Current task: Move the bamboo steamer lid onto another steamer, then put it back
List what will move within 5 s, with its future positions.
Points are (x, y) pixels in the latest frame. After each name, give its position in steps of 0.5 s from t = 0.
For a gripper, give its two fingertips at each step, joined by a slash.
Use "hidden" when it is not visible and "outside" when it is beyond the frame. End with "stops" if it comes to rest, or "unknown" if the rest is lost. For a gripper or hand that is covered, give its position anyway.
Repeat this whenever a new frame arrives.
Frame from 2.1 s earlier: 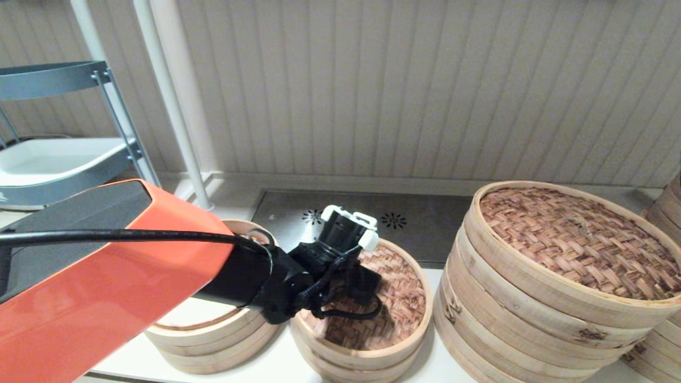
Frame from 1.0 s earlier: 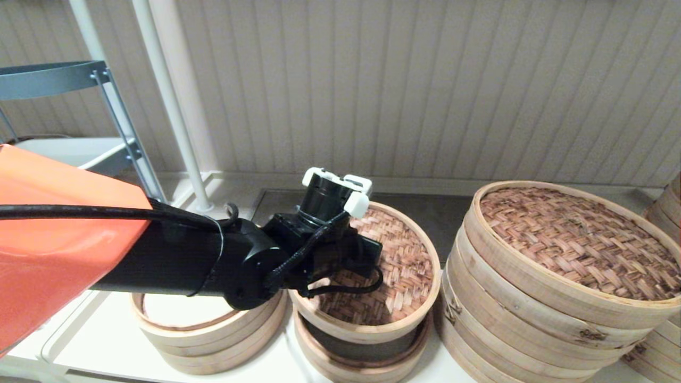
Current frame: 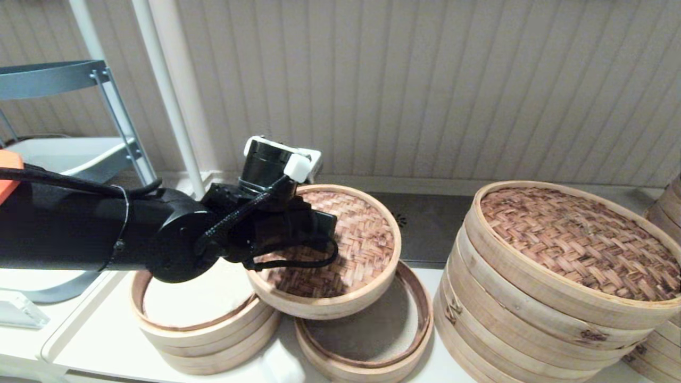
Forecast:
small woven bamboo steamer lid: (322, 251) (273, 256) (246, 258) (222, 259) (206, 262) (203, 264) (200, 264) stops
robot's left gripper: (324, 218)/(325, 219) (275, 224)/(276, 224) (242, 222)/(244, 223) (222, 227)/(223, 227) (210, 229)/(211, 229) (207, 231)/(209, 231) (203, 231)/(205, 231) (202, 234)/(203, 233) (203, 236)/(204, 236) stops

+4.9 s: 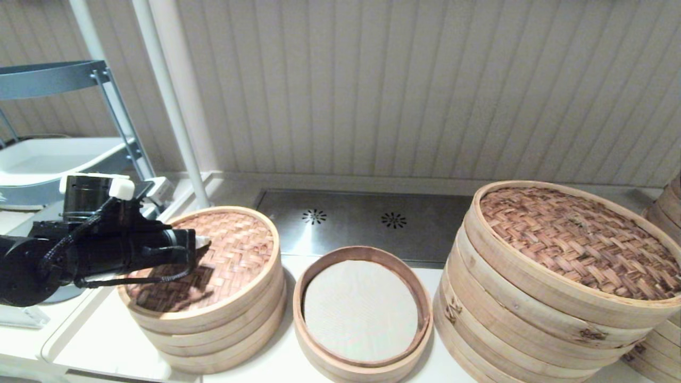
robot's left gripper: (203, 239)/(204, 239) (190, 237)/(216, 237) (169, 211)/(193, 211) (96, 227)/(97, 227) (58, 381)/(59, 381) outside outside outside outside stops

